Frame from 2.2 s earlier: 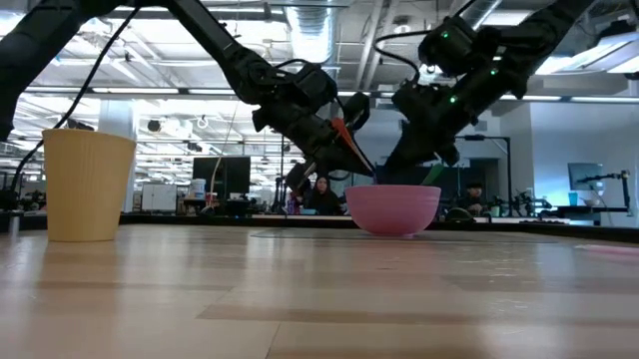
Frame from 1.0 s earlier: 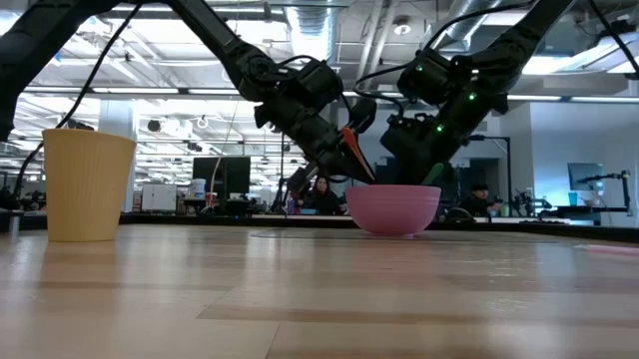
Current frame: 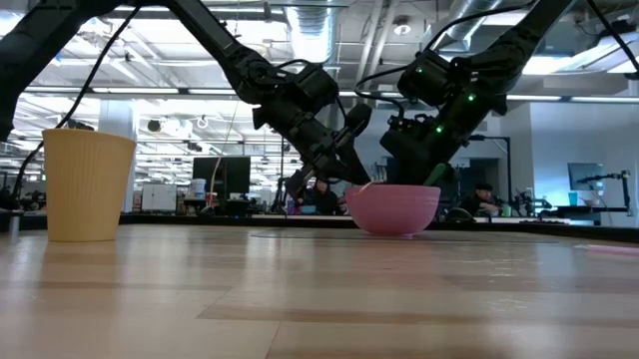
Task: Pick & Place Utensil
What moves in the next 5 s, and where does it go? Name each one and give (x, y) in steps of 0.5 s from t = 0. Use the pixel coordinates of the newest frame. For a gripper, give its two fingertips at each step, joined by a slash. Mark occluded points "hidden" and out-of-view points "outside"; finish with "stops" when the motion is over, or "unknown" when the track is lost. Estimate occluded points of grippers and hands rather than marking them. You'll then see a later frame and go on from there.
orange-handled fork: (368, 185) (296, 236) (277, 240) (277, 240) (277, 240) (277, 240) (277, 240) (289, 238) (330, 118) (331, 140) (332, 162)
robot's left gripper: (368, 188)/(370, 186) (368, 198)/(368, 197) (372, 95)/(372, 95) (346, 60)/(347, 59) (283, 129)/(292, 124) (280, 194)/(290, 192) (276, 248)/(287, 249) (281, 250)/(283, 250) (335, 114)/(335, 114) (341, 134)/(342, 134) (337, 141)/(337, 141)
robot's right gripper: (392, 202)/(392, 202) (392, 201)/(392, 201) (393, 203)/(393, 203) (393, 202)/(393, 202) (392, 202)/(392, 202) (392, 202)/(392, 202) (392, 202)/(392, 202) (393, 190)/(393, 190) (417, 151)/(417, 151) (422, 158)/(422, 158) (422, 182)/(422, 182)

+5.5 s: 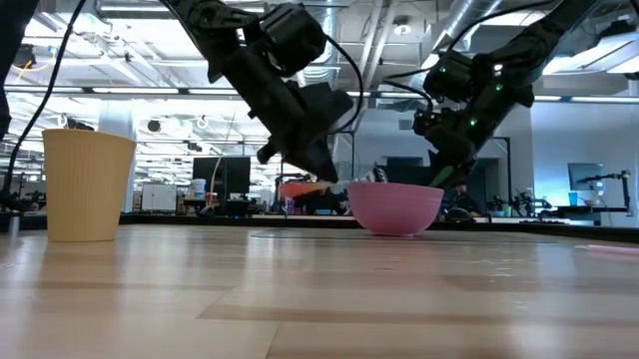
orange-handled fork: (333, 184) (335, 143) (351, 142) (365, 159) (364, 152) (364, 151) (364, 150) (367, 147) (370, 143) (373, 140) (376, 137)
robot's left gripper: (336, 181)/(336, 181) (343, 141)/(343, 141) (344, 153)/(344, 153) (359, 159)/(359, 159) (360, 153)/(361, 152) (360, 151)/(362, 150) (361, 151)/(362, 150) (363, 150)/(364, 149) (371, 144)/(373, 143) stops
robot's right gripper: (421, 196)/(421, 196) (417, 194)/(417, 194) (415, 192)/(415, 192) (400, 180)/(400, 180) (384, 165)/(384, 165) (376, 150)/(377, 147) (358, 114)/(360, 109) (353, 108)/(353, 102) (346, 123)/(346, 115) stops

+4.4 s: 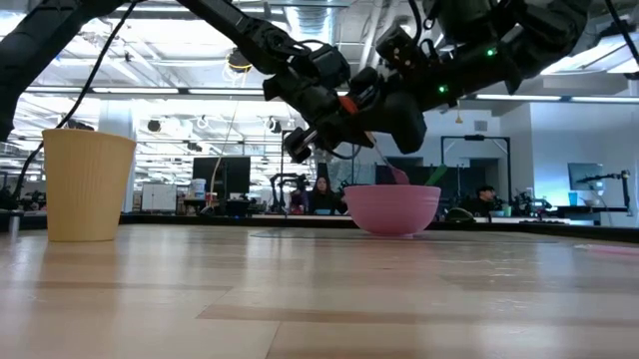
orange-handled fork: (372, 141) (375, 138) (378, 135) (383, 143) (388, 152) (390, 157) (393, 167) (386, 191) (384, 197) stops
robot's left gripper: (372, 144)/(373, 143) (373, 145)/(375, 143) (373, 135)/(377, 129) (362, 51)/(362, 49) outside (357, 39)/(358, 37) (332, 125)/(332, 124) (337, 126)/(337, 126) (370, 183)/(371, 182) (376, 143)/(376, 143) (329, 44)/(329, 43)
robot's right gripper: (344, 126)/(346, 120) (345, 119)/(345, 119) (347, 111)/(347, 111) (353, 114)/(353, 114) (370, 135)/(370, 136) (374, 137)/(375, 137) (377, 148)/(379, 149) (377, 156)/(384, 158) (379, 167)/(388, 169) (379, 168)/(388, 170) (375, 108)/(382, 111)

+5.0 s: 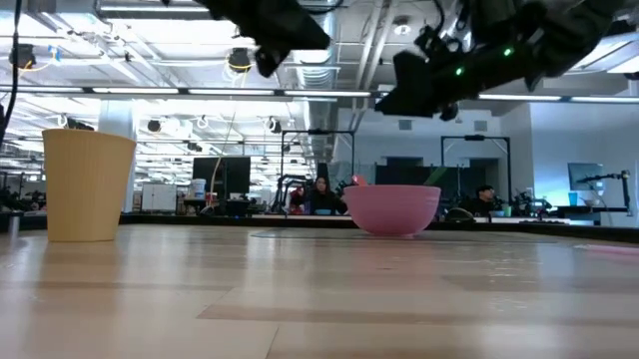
yellow cup: (87, 184) (87, 184) (87, 184) (87, 184) (87, 184) (89, 184) (89, 184) (100, 182) (165, 171) (241, 154) (297, 154)
robot's left gripper: (329, 44)/(329, 43) (289, 16)/outside (249, 52)/(248, 38) (157, 88)/(155, 78) (115, 127)/(116, 123) (105, 136)/(106, 133) (115, 129)/(117, 124) (90, 160)/(90, 158) (136, 150)/(136, 149) (243, 113)/(243, 112) (311, 127)/(311, 127)
robot's right gripper: (375, 108)/(382, 111) (390, 66)/(390, 73) (426, 71)/(422, 80) (420, 81)/(417, 88) (417, 99)/(414, 105) stops

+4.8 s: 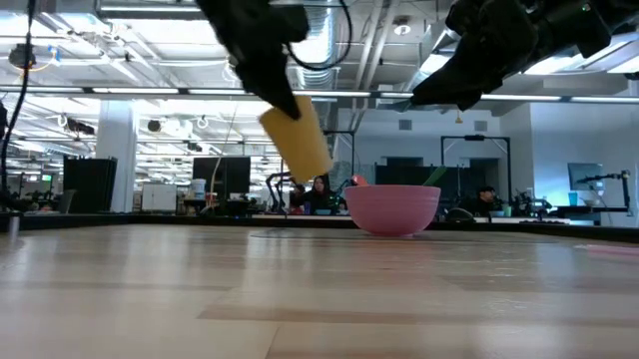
yellow cup: (298, 139) (296, 177) (300, 194) (306, 198) (313, 199) stops
robot's left gripper: (295, 117)/(295, 117) (300, 161)/(301, 162) (307, 186)/(307, 186) (305, 185)/(307, 186) (314, 178)/(317, 179) (322, 129)/(326, 130) (318, 86)/(320, 83) (301, 106)/(300, 102) (296, 116)/(294, 112) stops
robot's right gripper: (415, 94)/(412, 100) (413, 98)/(411, 103) (415, 105)/(414, 111) (416, 106)/(414, 111) (416, 107)/(415, 112) (416, 107)/(414, 112) (440, 119)/(437, 126) (561, 175)/(559, 181) (630, 210)/(631, 213) outside outside

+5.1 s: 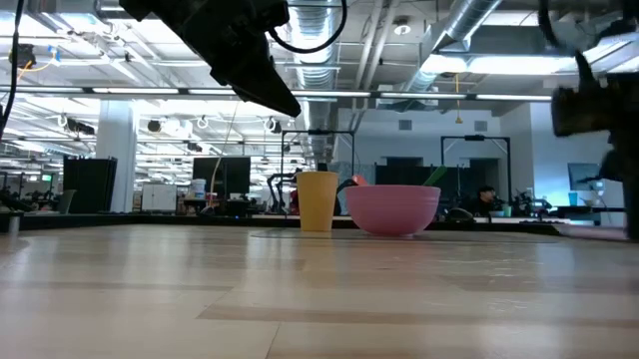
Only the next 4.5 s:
pink straw: (602, 232) (488, 113) (395, 49) (345, 76) (324, 114) (324, 146) (324, 156) (321, 159) (318, 161) (315, 164)
robot's right gripper: (635, 236)/(635, 236) (463, 69)/(463, 70) outside (351, 4)/(351, 4) (326, 55)/(326, 55) (324, 100)/(324, 100) (320, 111)/(325, 113) (312, 114)/(322, 118) (306, 117)/(322, 123) (315, 101)/(329, 107)

